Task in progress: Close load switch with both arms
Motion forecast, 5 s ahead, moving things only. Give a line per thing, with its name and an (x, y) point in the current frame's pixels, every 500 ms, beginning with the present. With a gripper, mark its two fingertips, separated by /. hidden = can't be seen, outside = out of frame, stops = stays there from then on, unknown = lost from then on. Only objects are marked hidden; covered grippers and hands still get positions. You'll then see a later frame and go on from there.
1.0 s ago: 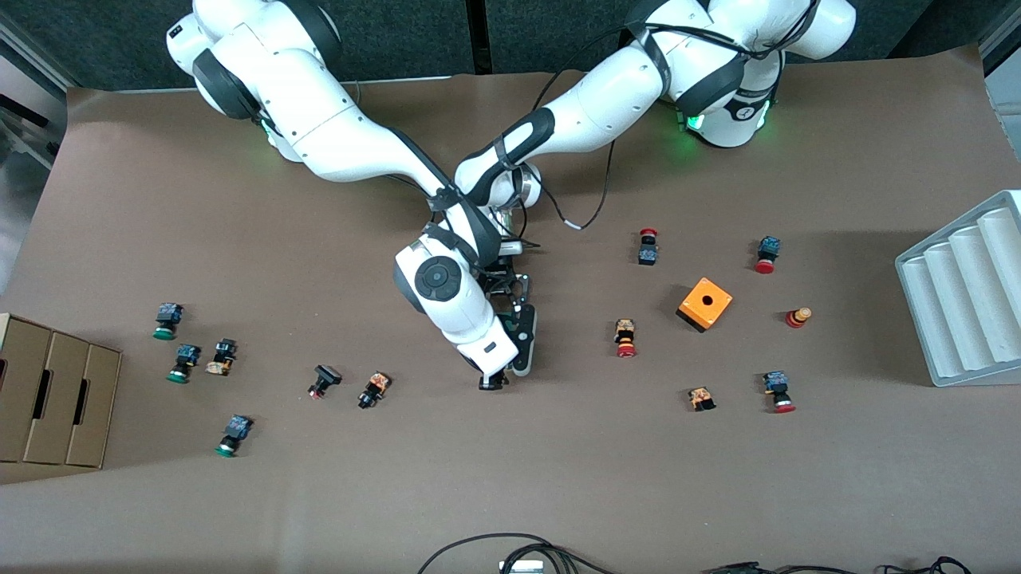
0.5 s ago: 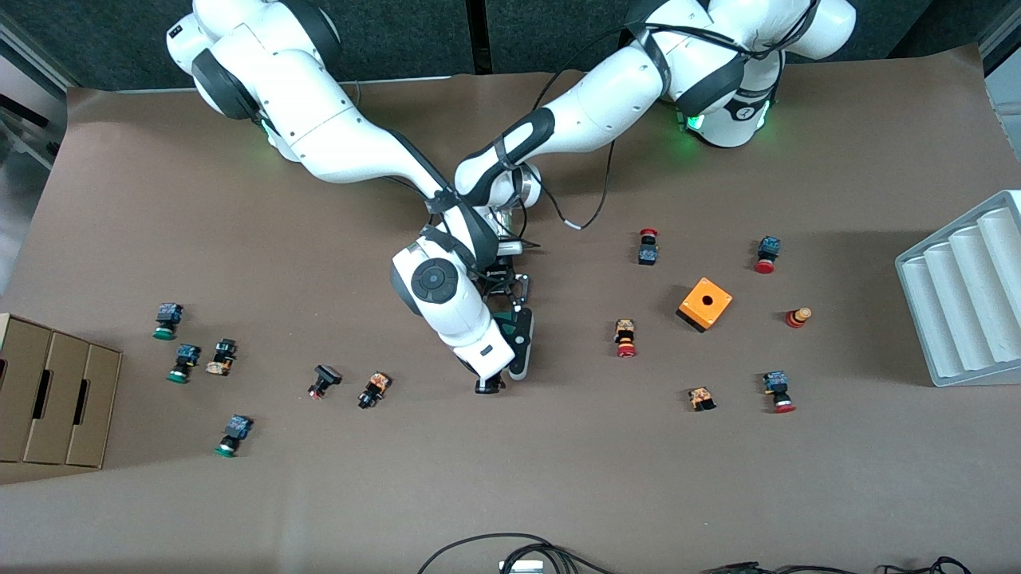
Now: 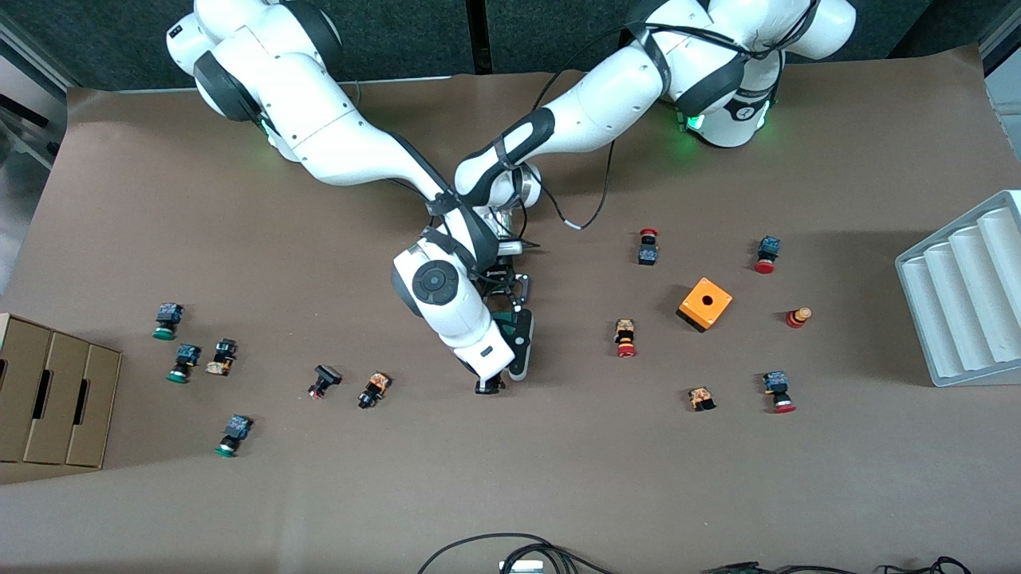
robot's right gripper: (501, 387)/(504, 369) (501, 387)/(504, 369) (502, 390)/(505, 369) (500, 398)/(507, 360) (497, 387)/(506, 343) (470, 380)/(490, 335) (421, 377)/(453, 332) (362, 369)/(402, 327) (303, 369)/(347, 330) (252, 351)/(304, 325) (165, 341)/(224, 323)

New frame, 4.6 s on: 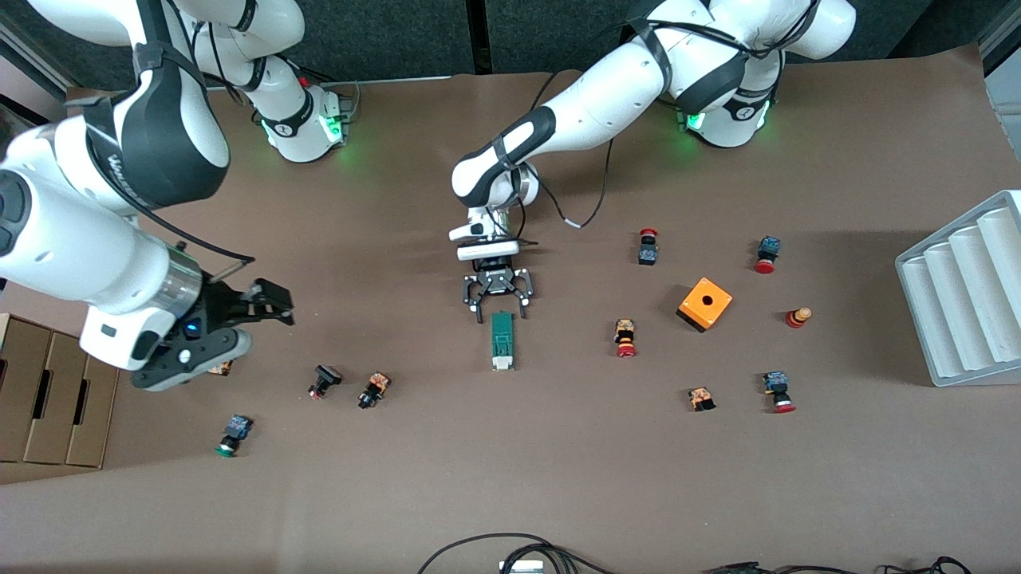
robot's left gripper: (482, 326)/(522, 321) (475, 318)/(515, 310) (478, 310)/(517, 300) (483, 297)/(521, 293) (494, 290)/(531, 295) (512, 285)/(554, 298) (540, 283)/(591, 297) (600, 274)/(661, 282) (684, 264)/(750, 274) (826, 251)/(893, 251) (863, 232)/(927, 230)
robot's right gripper: (234, 347)/(288, 322) (142, 339)/(201, 324) (84, 323)/(146, 316) (55, 320)/(118, 317) (50, 318)/(112, 316) (59, 317)/(117, 321) (62, 316)/(118, 322) (68, 318)/(124, 322) (72, 318)/(128, 322) stops

